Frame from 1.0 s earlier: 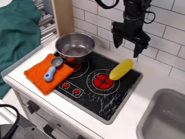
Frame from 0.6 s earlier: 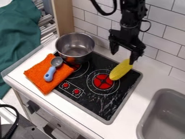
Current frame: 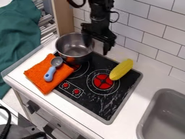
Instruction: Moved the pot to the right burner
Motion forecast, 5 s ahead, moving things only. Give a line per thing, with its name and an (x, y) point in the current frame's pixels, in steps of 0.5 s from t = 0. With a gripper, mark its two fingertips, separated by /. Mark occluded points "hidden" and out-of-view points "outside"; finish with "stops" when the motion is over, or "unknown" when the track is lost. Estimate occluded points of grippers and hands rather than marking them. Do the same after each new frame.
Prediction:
silver metal pot: (75, 48) (75, 48) (75, 48) (74, 49) (74, 47) (76, 45) (83, 53) (96, 73) (100, 81) (99, 82) (95, 84)
black robot gripper: (87, 47)/(105, 55) (84, 48)/(100, 56) (86, 52)/(96, 57) (87, 56)/(92, 59) (87, 55)/(91, 57) (90, 55)/(95, 58) (100, 67)/(105, 70) (114, 90)/(118, 93) (115, 96)/(119, 100) (114, 97)/(118, 100) (110, 99)/(115, 102)

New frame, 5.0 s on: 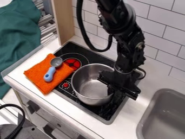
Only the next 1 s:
black robot gripper: (110, 99)/(115, 102) (108, 94)/(121, 102) (109, 77)/(131, 90)

